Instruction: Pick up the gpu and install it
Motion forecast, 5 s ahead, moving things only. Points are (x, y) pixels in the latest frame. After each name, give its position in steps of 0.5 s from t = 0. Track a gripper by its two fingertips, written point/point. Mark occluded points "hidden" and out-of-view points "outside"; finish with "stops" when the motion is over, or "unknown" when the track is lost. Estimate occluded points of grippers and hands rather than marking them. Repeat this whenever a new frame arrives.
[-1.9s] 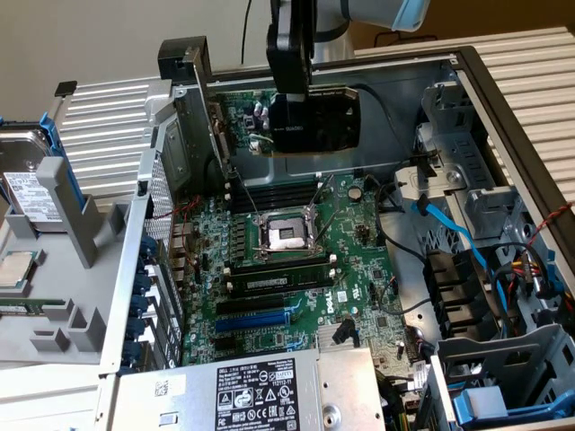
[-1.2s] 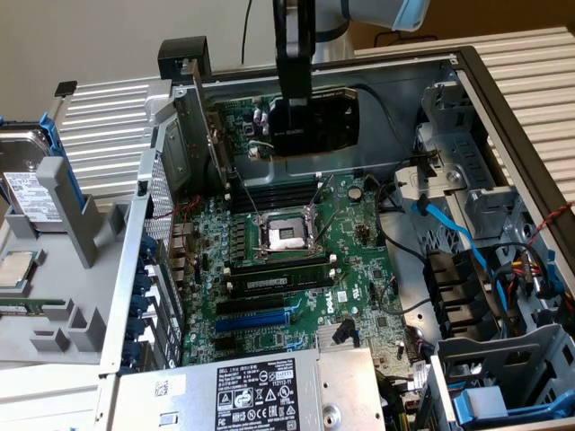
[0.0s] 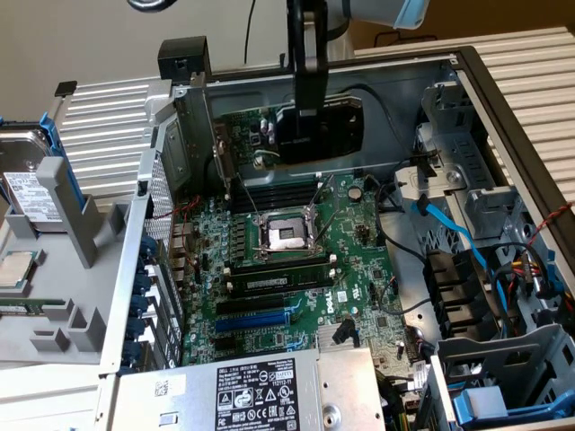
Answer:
graphics card: (284, 135) (279, 140) (274, 148) (268, 160) (264, 173) (262, 186) (262, 199) (262, 208) (261, 217) (258, 226) (256, 229)
robot gripper: (308, 116)/(306, 106) (304, 121)/(302, 110) (299, 130)/(298, 119) (293, 144)/(292, 132) (289, 159)/(288, 147) (287, 175)/(286, 161) (288, 191)/(287, 175) (290, 201)/(288, 185) (290, 211)/(288, 194) (288, 219)/(287, 201) (287, 224)/(286, 206)

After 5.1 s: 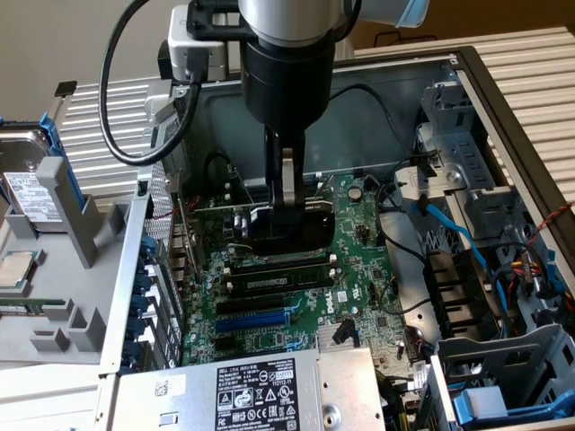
graphics card: (256, 230) (253, 232) (251, 234) (250, 236) (249, 239) (249, 243) (250, 248) stops
robot gripper: (287, 224)/(286, 207) (284, 226)/(283, 208) (281, 228)/(280, 210) (279, 232)/(278, 214) (277, 235)/(276, 217) (276, 239)/(275, 221) (274, 243)/(273, 225) (273, 245)/(272, 227) stops

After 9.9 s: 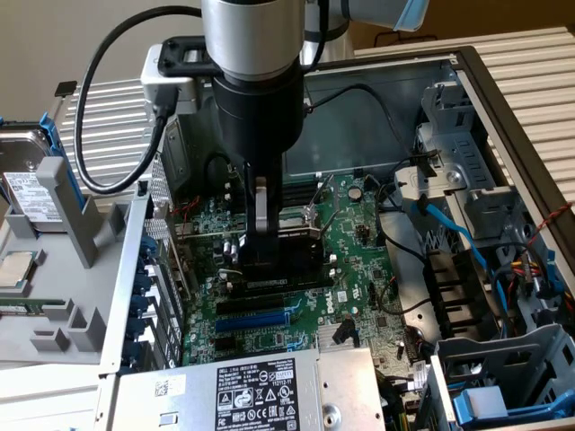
graphics card: (243, 255) (243, 256) (242, 257) (241, 259) (240, 261) (239, 264) (239, 267) (239, 271) (239, 274) (238, 277) (238, 280)
robot gripper: (262, 252)/(262, 234) (261, 253)/(261, 235) (260, 254)/(260, 236) (259, 256)/(259, 238) (258, 259)/(258, 241) (257, 262)/(257, 244) (257, 266)/(257, 248) (257, 270)/(257, 251) (256, 273)/(256, 255) (255, 277)/(255, 258) (254, 280)/(254, 261)

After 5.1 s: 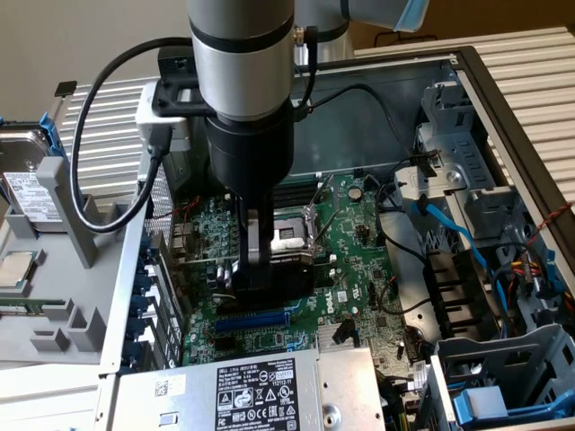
graphics card: (238, 281) (237, 283) (236, 285) (235, 286) (234, 287) (234, 288) stops
robot gripper: (254, 281)/(254, 262) (253, 283)/(253, 264) (252, 286)/(252, 267) (251, 287)/(251, 268) (250, 288)/(250, 269) (249, 289)/(249, 270) stops

